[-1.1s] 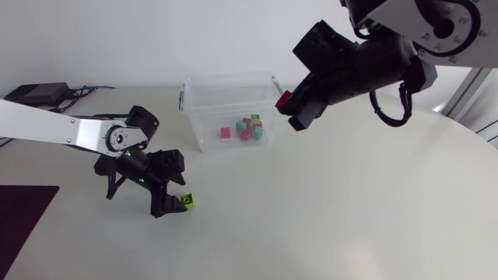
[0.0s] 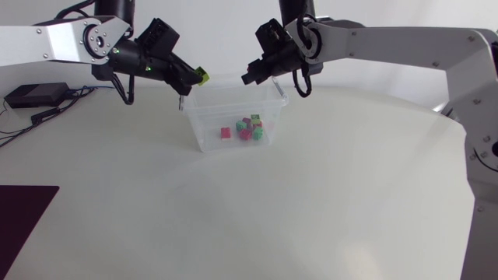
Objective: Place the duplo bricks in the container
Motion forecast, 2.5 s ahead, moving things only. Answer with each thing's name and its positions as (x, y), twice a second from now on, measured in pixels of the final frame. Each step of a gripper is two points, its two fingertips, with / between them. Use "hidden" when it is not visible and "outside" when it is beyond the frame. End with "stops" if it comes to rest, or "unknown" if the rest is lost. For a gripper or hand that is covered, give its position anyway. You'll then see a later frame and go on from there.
lime green duplo brick: (201, 76) (208, 92) (215, 108) (222, 124) stops
red duplo brick: (251, 71) (250, 91) (249, 111) (248, 131) stops
robot's left gripper: (197, 76)/(203, 83) (181, 56)/(207, 71) (134, 30)/(174, 47) (51, 95)/(105, 109) (38, 144)/(91, 152) (60, 169)/(104, 172)
robot's right gripper: (249, 77)/(258, 73) (257, 80)/(283, 66) (333, 82)/(375, 64) (371, 137)/(417, 124) (387, 158)/(435, 151) (388, 172)/(433, 170)

